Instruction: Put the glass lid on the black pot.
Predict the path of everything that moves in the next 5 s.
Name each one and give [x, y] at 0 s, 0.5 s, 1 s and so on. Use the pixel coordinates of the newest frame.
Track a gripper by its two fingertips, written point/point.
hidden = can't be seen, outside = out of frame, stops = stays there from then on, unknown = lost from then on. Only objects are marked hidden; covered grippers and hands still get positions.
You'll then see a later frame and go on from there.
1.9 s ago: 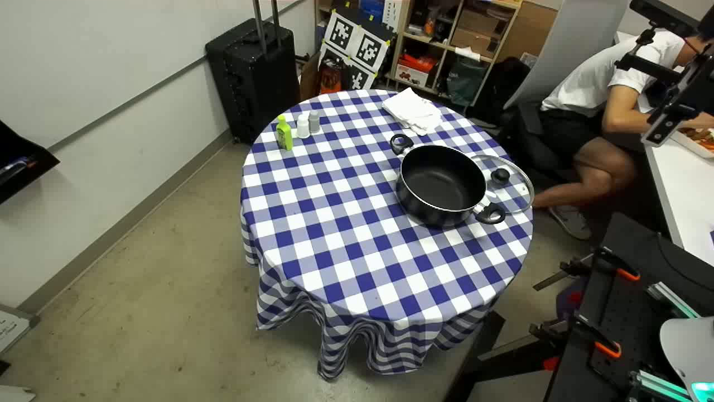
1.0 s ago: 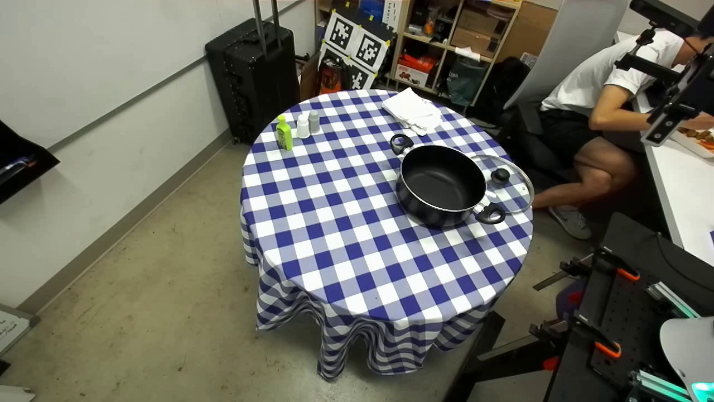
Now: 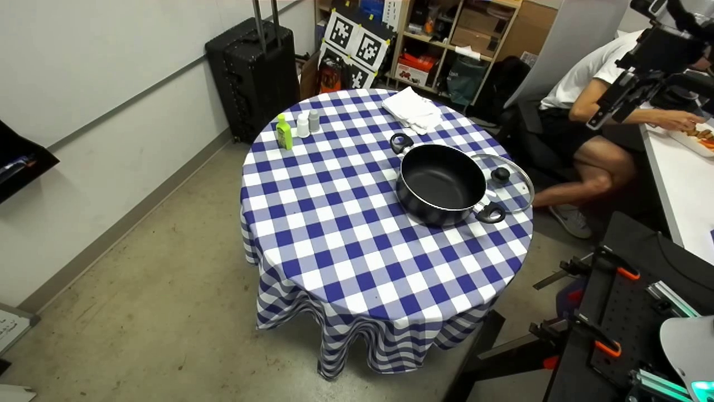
glass lid with black knob: [499, 184] [499, 184] [499, 184] [499, 184] [499, 184] [499, 184] [499, 184] [499, 184] [499, 184] [506, 184] [522, 178]
gripper: [614, 121]/[591, 128] [559, 146]/[535, 146] [522, 163]/[499, 162] [510, 166]/[486, 166] [513, 164]/[490, 166] [512, 174]/[488, 176] [513, 179]/[490, 182] [514, 174]/[490, 176] [510, 179]/[496, 181] [510, 180]/[497, 182] [536, 174]/[521, 174]

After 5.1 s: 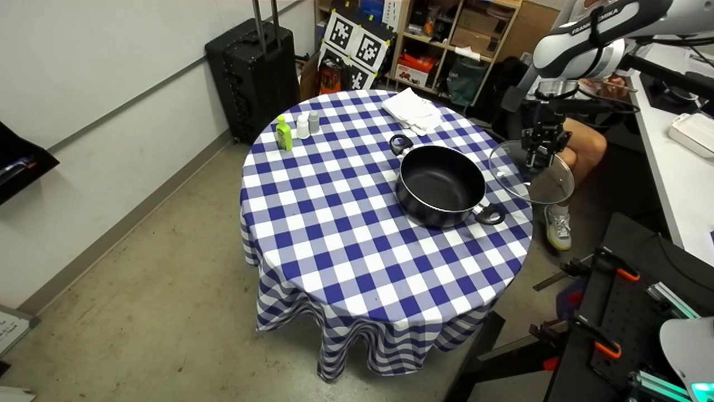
glass lid with black knob: [532, 172] [533, 138] [474, 132] [447, 153] [441, 165] [442, 171] [442, 171] [443, 173] stops
gripper: [547, 167]/[531, 167] [553, 132]/[537, 132] [494, 124]/[480, 127] [464, 146]/[451, 150] [457, 159]/[444, 162] [458, 165]/[443, 169] [460, 159]/[446, 163] [459, 167]/[445, 170] [459, 169]/[445, 172] [459, 169]/[445, 173] [461, 156]/[434, 160]

